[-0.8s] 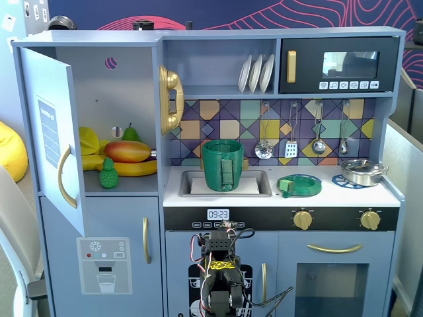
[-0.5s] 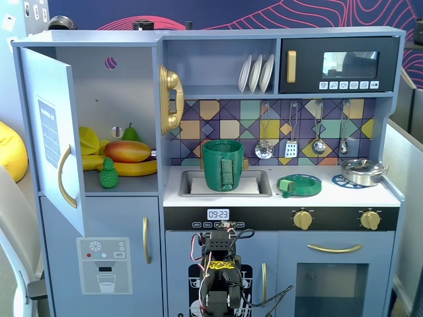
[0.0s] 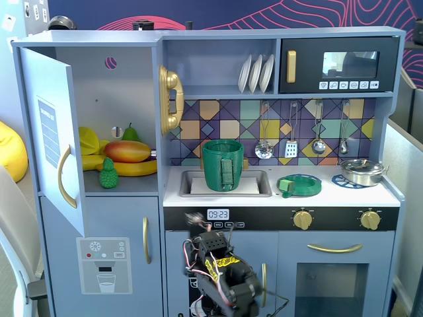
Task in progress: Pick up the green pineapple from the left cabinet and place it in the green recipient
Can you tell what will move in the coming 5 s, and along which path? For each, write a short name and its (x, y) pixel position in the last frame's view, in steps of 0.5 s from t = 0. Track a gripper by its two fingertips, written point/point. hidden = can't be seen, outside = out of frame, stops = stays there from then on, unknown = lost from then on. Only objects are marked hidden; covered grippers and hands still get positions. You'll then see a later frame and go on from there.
gripper: (196, 271)/(196, 271) (139, 202)/(127, 206) (130, 170)/(108, 176) (124, 166)/(96, 176) (124, 162)/(96, 170) (111, 161)/(85, 169) (110, 161)/(103, 163) (134, 163)/(129, 168) (202, 138)/(195, 141) (228, 116)/(221, 118) (231, 122)/(221, 123)

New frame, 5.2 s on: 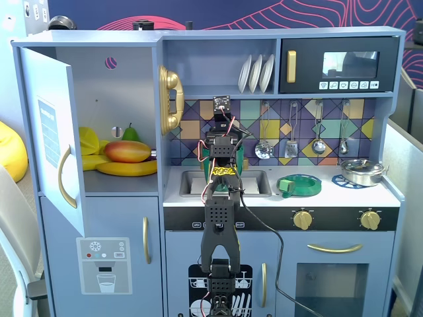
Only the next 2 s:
gripper: (231, 121)/(216, 123) (225, 124)/(207, 125) (223, 164)/(199, 163) (227, 240)/(206, 238) (229, 290)/(215, 288)

